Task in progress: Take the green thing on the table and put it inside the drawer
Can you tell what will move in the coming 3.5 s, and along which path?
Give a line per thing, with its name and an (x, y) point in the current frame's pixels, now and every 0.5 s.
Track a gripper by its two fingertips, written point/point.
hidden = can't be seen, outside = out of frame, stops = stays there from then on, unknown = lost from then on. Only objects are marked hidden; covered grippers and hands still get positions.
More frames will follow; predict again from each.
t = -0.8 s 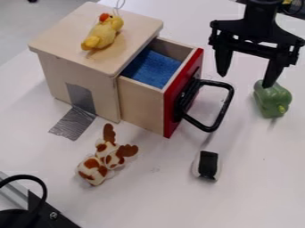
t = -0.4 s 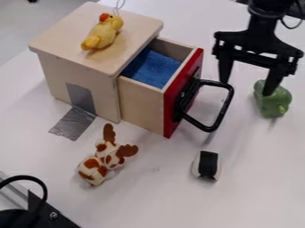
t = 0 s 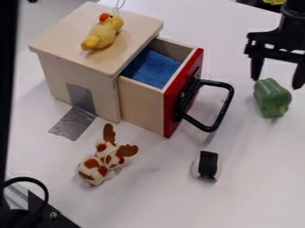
green toy bell pepper: (272, 98) (274, 99) (280, 105) (278, 104) (276, 86) (250, 45) (206, 52) (162, 59)
black robot gripper: (255, 80)/(295, 89) (261, 85)/(298, 94) (260, 99)/(299, 108) (259, 103)/(296, 112) (257, 84)/(293, 95) (231, 43)/(267, 55) (189, 50)/(224, 62) (147, 58)/(181, 68)

